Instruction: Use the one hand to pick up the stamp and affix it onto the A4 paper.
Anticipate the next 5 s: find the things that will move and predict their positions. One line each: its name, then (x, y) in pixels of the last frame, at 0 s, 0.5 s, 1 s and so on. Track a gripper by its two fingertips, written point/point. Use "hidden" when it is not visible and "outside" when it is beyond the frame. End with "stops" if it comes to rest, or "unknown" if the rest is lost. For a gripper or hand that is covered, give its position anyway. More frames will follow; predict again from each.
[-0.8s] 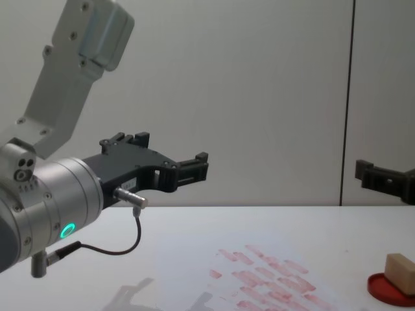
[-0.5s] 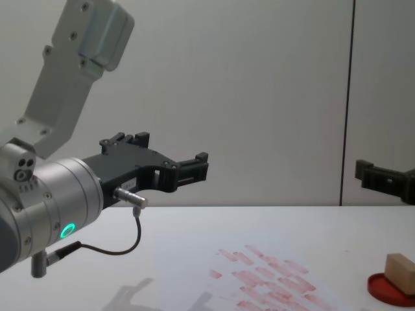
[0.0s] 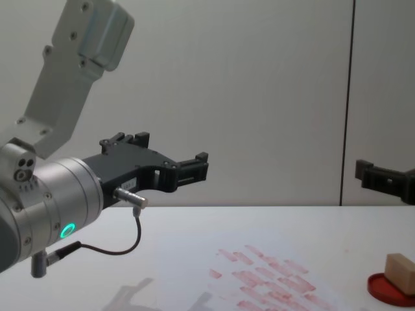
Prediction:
wooden block stamp: (402, 274) (402, 274) (402, 274) (402, 274) (402, 274) (403, 274) (405, 275) (406, 277) (404, 269) (388, 224) (362, 187)
right gripper: (361, 169)/(414, 162) (363, 177)/(414, 170) (365, 189)/(414, 181) (366, 216)/(414, 208) (367, 242)/(414, 235) (377, 260)/(413, 254) (394, 264)/(413, 261) (395, 267)/(414, 264) (393, 260)/(412, 257) (377, 215)/(397, 211) (351, 178)/(371, 173)

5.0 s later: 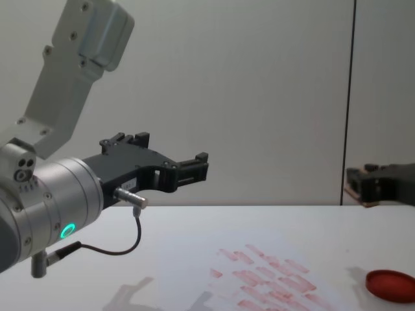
wooden block stamp: (362, 187) (323, 205) (280, 217) (276, 227) (271, 236) (267, 243) (267, 238) (267, 205) (278, 143) (329, 154) (377, 209)
right gripper: (351, 178)/(371, 173) (312, 198)/(329, 194) (270, 209)/(285, 205) (265, 219)/(280, 215) (260, 230)/(275, 225) (257, 238)/(271, 233) (256, 234)/(271, 229) (257, 200)/(272, 196) (268, 139)/(285, 135) (318, 148)/(336, 144) (364, 203)/(384, 199)

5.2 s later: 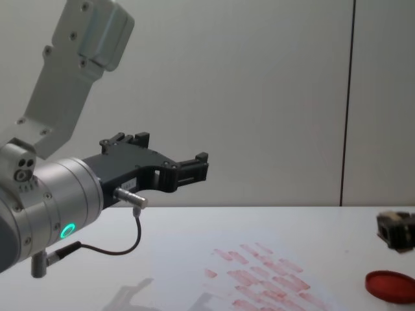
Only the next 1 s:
wooden block stamp: (396, 231) (403, 265) (400, 270)
right gripper: (383, 225)/(403, 220) (391, 257)/(410, 253) (372, 249)/(414, 241)

